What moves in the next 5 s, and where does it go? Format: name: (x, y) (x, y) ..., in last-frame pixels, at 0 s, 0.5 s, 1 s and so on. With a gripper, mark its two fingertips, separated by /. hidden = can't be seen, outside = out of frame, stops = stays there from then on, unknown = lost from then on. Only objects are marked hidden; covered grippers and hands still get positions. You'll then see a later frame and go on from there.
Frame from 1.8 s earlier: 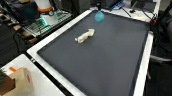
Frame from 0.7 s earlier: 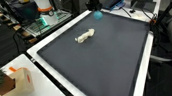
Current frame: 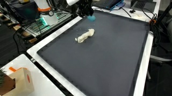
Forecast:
teal measuring scoop: (91, 17) (89, 19) (89, 19) (89, 16) (89, 14) (89, 10) (88, 7) (88, 6) (87, 7) (86, 14) (86, 21)
gripper: (88, 16)/(91, 11) (85, 18)/(89, 13) (85, 19)/(88, 13) (85, 17)/(88, 10) (83, 13)/(87, 7) (80, 9)/(84, 3) (80, 5)/outside (80, 5)/outside (80, 5)/outside (78, 15)/(82, 9) (80, 23)/(84, 18)

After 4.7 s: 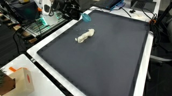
teal measuring scoop: (85, 17) (86, 22) (87, 28) (87, 32) (86, 33) (86, 34) (85, 34) (86, 34) (86, 34) (87, 33) (88, 33)
gripper: (78, 18)/(82, 13) (81, 26)/(84, 21) (81, 30)/(84, 26) (80, 33)/(83, 29) (79, 35)/(82, 31) (79, 37)/(82, 32) (77, 40)/(81, 35) (78, 38)/(81, 34) (78, 37)/(81, 33) (79, 35)/(82, 30) (79, 34)/(82, 29)

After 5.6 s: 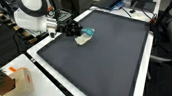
teal measuring scoop: (89, 31) (90, 25) (88, 23) (85, 20) (79, 16) (76, 11) (74, 12) (69, 18) (61, 22) (62, 28) (62, 32)
gripper: (80, 33)/(82, 28) (80, 27)/(83, 21) (77, 22)/(81, 16) (76, 15)/(82, 11) (69, 6)/(77, 3) (68, 1)/outside (67, 2)/(75, 0) (65, 5)/(74, 7) (61, 10)/(69, 14) (63, 16)/(71, 21) (64, 22)/(70, 27)

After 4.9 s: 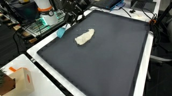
teal measuring scoop: (62, 31) (65, 35) (68, 37) (71, 37) (75, 36) (79, 34) (83, 31) (87, 27) (88, 25) (90, 24) (91, 23)
gripper: (64, 21)/(70, 26) (66, 25)/(73, 29) (69, 27)/(75, 30) (72, 27)/(77, 30) (76, 27)/(80, 28) (79, 25)/(83, 26) (82, 21)/(86, 22) (85, 19)/(88, 18) (86, 19)/(88, 17) (86, 20)/(88, 16) (86, 21)/(88, 16)

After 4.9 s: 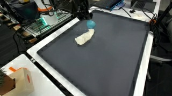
teal measuring scoop: (91, 23) (91, 23) (91, 23) (90, 23) (90, 23) (91, 23) (92, 23) (93, 22) (93, 21) (91, 18) (87, 16)
gripper: (86, 21)/(88, 16) (86, 21)/(87, 16) (85, 22)/(86, 17) (84, 23)/(85, 17) (84, 23)/(85, 17) (85, 24)/(86, 17) (86, 23)/(87, 17) (86, 22)/(88, 16) (85, 21)/(88, 14) (82, 18)/(86, 11) (77, 15)/(81, 8)

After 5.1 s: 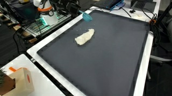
teal measuring scoop: (86, 16) (81, 16) (75, 16) (71, 13) (71, 14) (69, 17) (67, 22) (66, 26) (67, 27) (70, 27) (74, 28)
gripper: (76, 15)/(80, 8) (70, 12)/(75, 7) (65, 9)/(72, 6) (62, 4)/(69, 3) (62, 4)/(69, 3) (60, 11)/(67, 9) (57, 20)/(63, 17) (56, 25)/(61, 19) (58, 28)/(61, 22) (62, 30)/(64, 23) (66, 32)/(68, 25)

